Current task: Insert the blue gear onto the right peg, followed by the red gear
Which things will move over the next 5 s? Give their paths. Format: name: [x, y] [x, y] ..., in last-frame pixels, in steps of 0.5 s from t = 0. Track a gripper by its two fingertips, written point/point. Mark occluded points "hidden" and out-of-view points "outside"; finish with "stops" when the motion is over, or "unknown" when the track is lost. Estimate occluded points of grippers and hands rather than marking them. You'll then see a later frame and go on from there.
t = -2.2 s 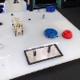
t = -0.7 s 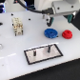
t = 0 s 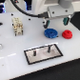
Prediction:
blue gear: [51, 33] [51, 33] [51, 33] [52, 33] [54, 32] [58, 30] [59, 30] [57, 35] [54, 43] [53, 43] [53, 43]
robot gripper: [46, 28]/[65, 25] [43, 30]/[61, 27] [42, 35]/[60, 31] [45, 34]/[58, 31] [47, 33]/[59, 30] [49, 30]/[62, 28] [50, 31]/[64, 28] [47, 36]/[62, 33] [44, 43]/[60, 40] [43, 43]/[59, 40] [43, 43]/[59, 40]

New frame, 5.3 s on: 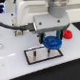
blue gear: [53, 43] [52, 44] [51, 46] [52, 45] [52, 45] [50, 46] [50, 46] [50, 47] [50, 49] [49, 50] [49, 51]
robot gripper: [42, 43]/[59, 40] [42, 45]/[58, 42] [41, 46]/[57, 43] [42, 46]/[58, 43] [42, 45]/[58, 43] [40, 47]/[57, 44] [41, 47]/[57, 44] [41, 47]/[57, 44] [40, 49]/[56, 46] [40, 51]/[55, 47] [39, 50]/[58, 46]

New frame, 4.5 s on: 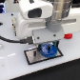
robot gripper: [40, 51]/[55, 47] [39, 50]/[58, 46] [41, 41]/[64, 37] [42, 30]/[65, 26] [45, 27]/[65, 23] [47, 29]/[68, 25] [52, 31]/[72, 27] [56, 33]/[76, 29] [58, 35]/[77, 30] [58, 37]/[76, 33] [58, 38]/[75, 35]

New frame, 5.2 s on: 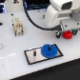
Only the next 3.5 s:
red gear: [67, 34] [68, 35] [72, 29] [72, 27] [66, 28] [61, 34] [55, 39] [51, 44]
robot gripper: [59, 38]/[74, 35] [62, 37]/[72, 35] [66, 32]/[76, 30] [65, 30]/[76, 28] [59, 32]/[71, 29] [54, 37]/[66, 35] [49, 43]/[61, 40] [45, 47]/[57, 45]

